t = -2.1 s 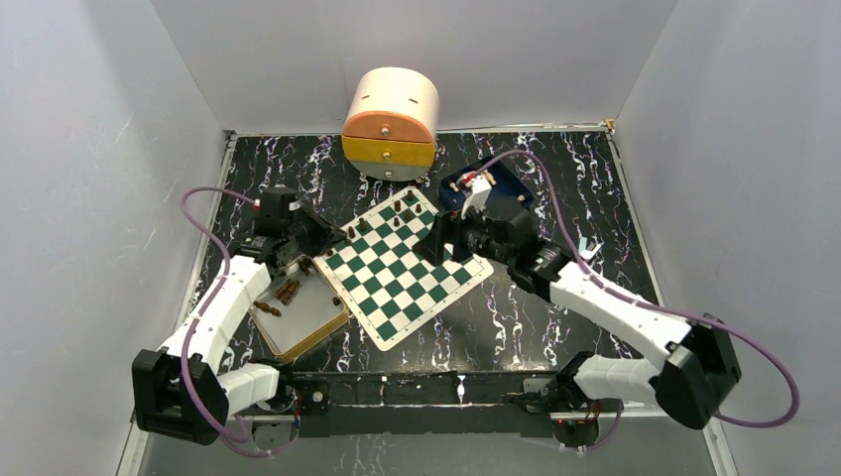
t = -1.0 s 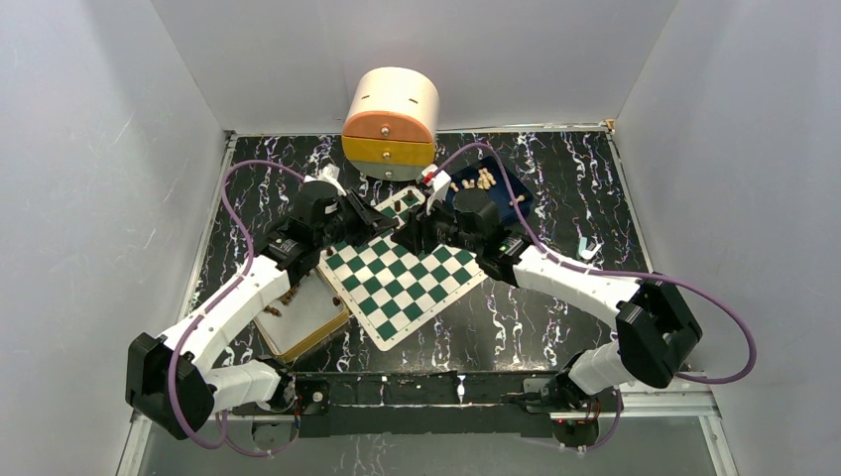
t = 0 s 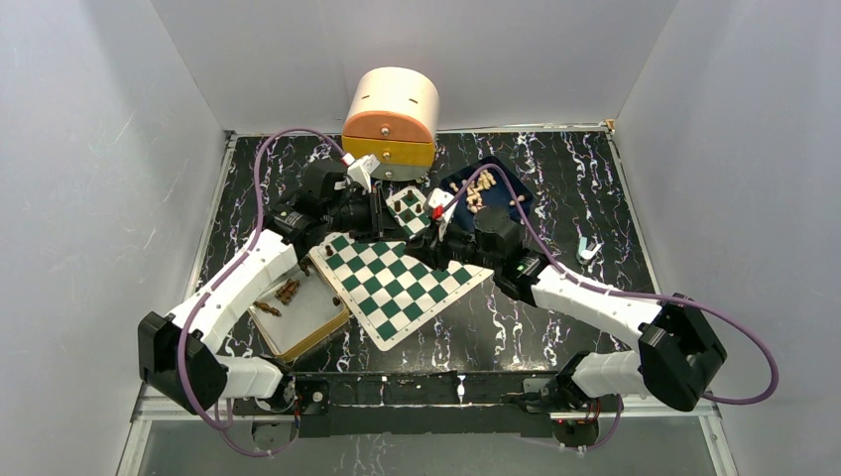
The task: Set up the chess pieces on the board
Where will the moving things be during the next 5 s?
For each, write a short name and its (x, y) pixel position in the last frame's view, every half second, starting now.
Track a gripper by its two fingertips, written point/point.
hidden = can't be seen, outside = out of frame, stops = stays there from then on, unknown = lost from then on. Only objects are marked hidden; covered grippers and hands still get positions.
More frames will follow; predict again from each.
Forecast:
robot's left gripper: (407, 238)/(410, 237) (403, 238)/(406, 238) (384, 215)/(387, 216) (379, 217)/(382, 217) (382, 224)/(385, 225) (381, 223)/(384, 223) (382, 226)/(384, 227) (381, 225)/(385, 226) (373, 229)/(386, 231) (354, 218)/(375, 218) (305, 244)/(316, 237)
robot's right gripper: (403, 249)/(406, 243) (402, 253)/(407, 242) (409, 259)/(431, 231) (435, 251)/(463, 226) (443, 250)/(473, 228) stops

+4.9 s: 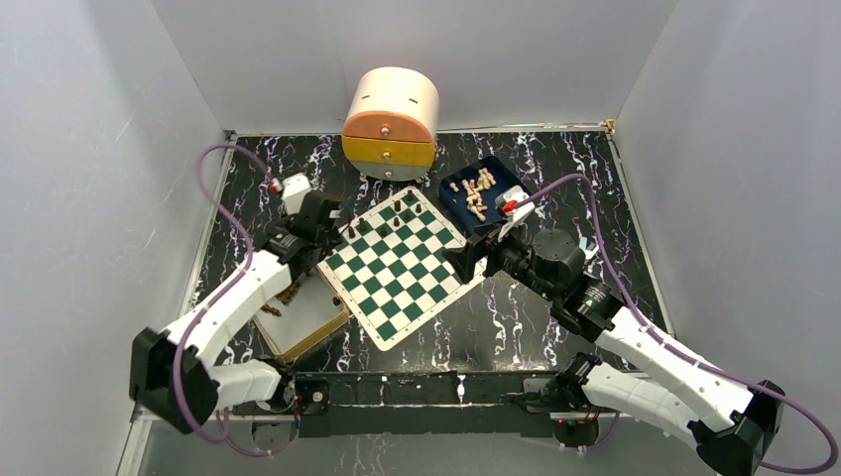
dark brown chess piece: (290, 293) (290, 293) (290, 293) (290, 293) (290, 293) (299, 296) (309, 298) (319, 301) (329, 303) stops
robot's left gripper: (313, 238)/(327, 232) (273, 279)/(280, 269) (278, 284)/(278, 273) (279, 293)/(278, 285) (282, 300)/(281, 294) (285, 303)/(284, 295) (284, 301)/(283, 294) (287, 305)/(287, 299) (277, 293)/(280, 279) (280, 301)/(279, 287) (279, 295)/(276, 281)

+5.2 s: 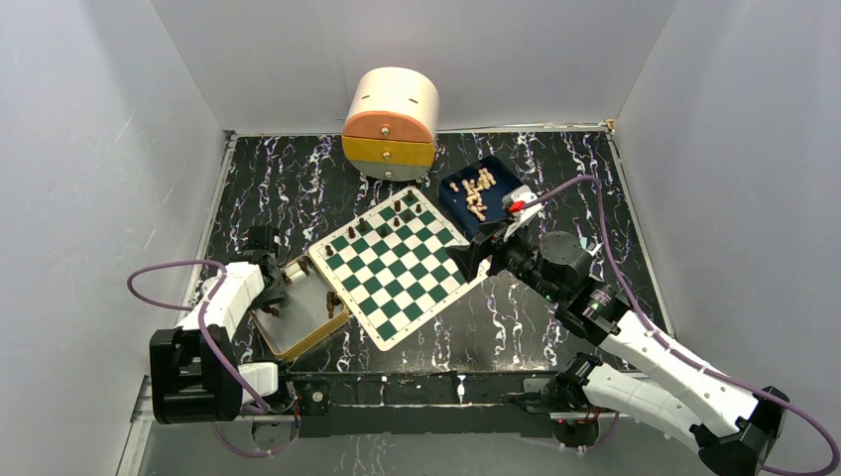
tall dark brown chess piece: hidden hidden hidden hidden hidden (301, 226) (335, 212) (368, 203) (381, 207) (381, 220) (381, 222)
robot's left gripper: (275, 296)/(271, 283) (276, 298)/(273, 286) (278, 297)/(276, 292) (278, 296)/(277, 291) (273, 278)/(273, 273) (291, 225)/(293, 220) (347, 189)/(349, 187) (364, 191)/(366, 190) (375, 199)/(376, 199) (373, 216)/(378, 216) (371, 216)/(378, 216)
robot's right gripper: (447, 246)/(478, 225) (446, 247)/(477, 226) (446, 247)/(477, 226) (447, 248)/(478, 228) (439, 249)/(470, 232) (413, 254)/(438, 239) (372, 235)/(393, 222) (369, 215)/(388, 204) (372, 219)/(374, 216) (377, 232)/(379, 228) (377, 232)/(379, 228)

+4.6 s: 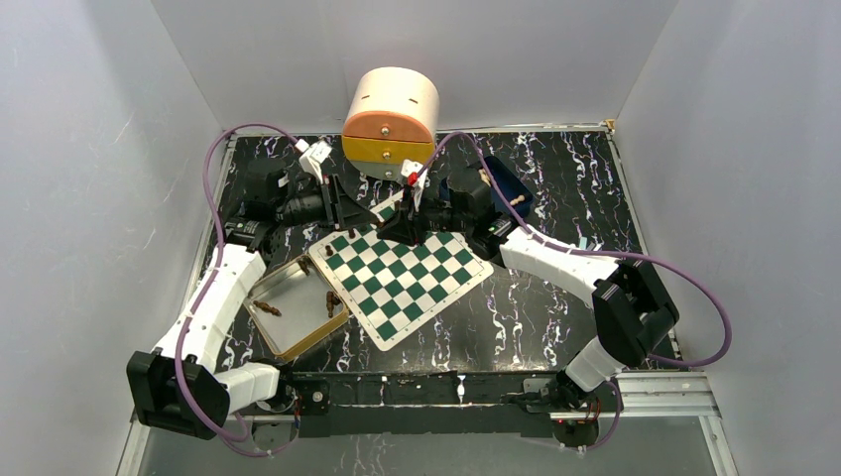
tall dark brown chess piece: (381, 222) (381, 222) (382, 222) (368, 206) (370, 205) (385, 215) (390, 222) stops
robot's left gripper: (372, 217)/(377, 217) (372, 218)/(379, 218) (377, 220)/(380, 220) (358, 199)/(362, 200) (364, 197)/(368, 197) (376, 207)/(377, 208) (374, 204)/(379, 205) (352, 205)/(364, 203) (334, 234)/(346, 232) (327, 241)/(340, 240) (320, 236)/(334, 235)
robot's right gripper: (377, 232)/(379, 228) (377, 232)/(379, 228) (378, 233)/(379, 228) (390, 253)/(407, 226) (413, 253)/(434, 229) (417, 254)/(440, 230) (424, 247)/(453, 229) (419, 244)/(433, 234) (413, 230)/(423, 223) (414, 219)/(422, 214) (402, 225)/(407, 215)

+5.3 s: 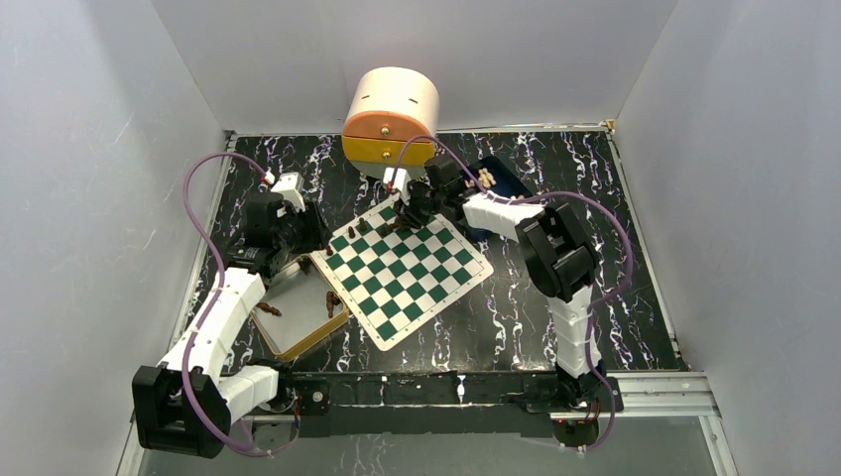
dark brown pawn: hidden hidden hidden hidden hidden (411, 247) hidden hidden hidden (403, 230) (403, 230)
robot's left gripper: (316, 234)/(331, 232) (315, 234)/(329, 232) (315, 233)/(329, 232) (315, 235)/(329, 234) (315, 235)/(329, 234) (316, 235)/(330, 233) (340, 228)/(349, 227) (365, 218)/(372, 219) (379, 217)/(385, 220) (380, 216)/(386, 218) (383, 211)/(387, 212)

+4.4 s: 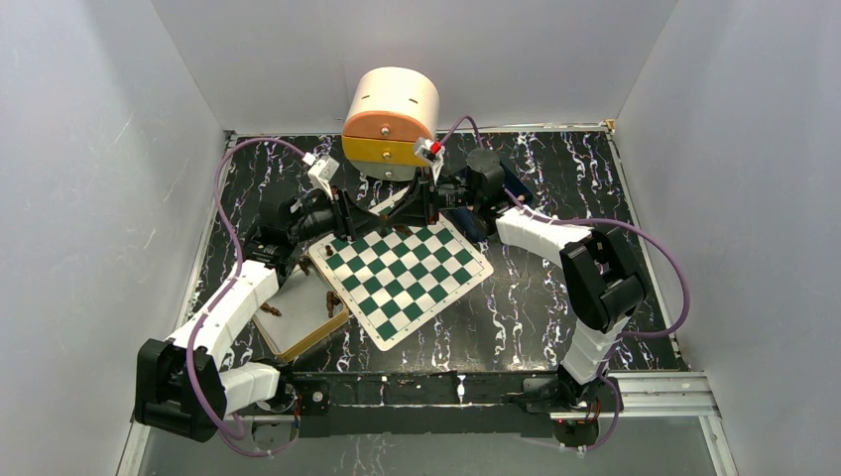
robot's right gripper: (386, 220)/(386, 216) (386, 220)/(386, 216) (386, 220)/(385, 216) (386, 221)/(385, 215) (392, 236)/(389, 224) (392, 237)/(391, 232) stops

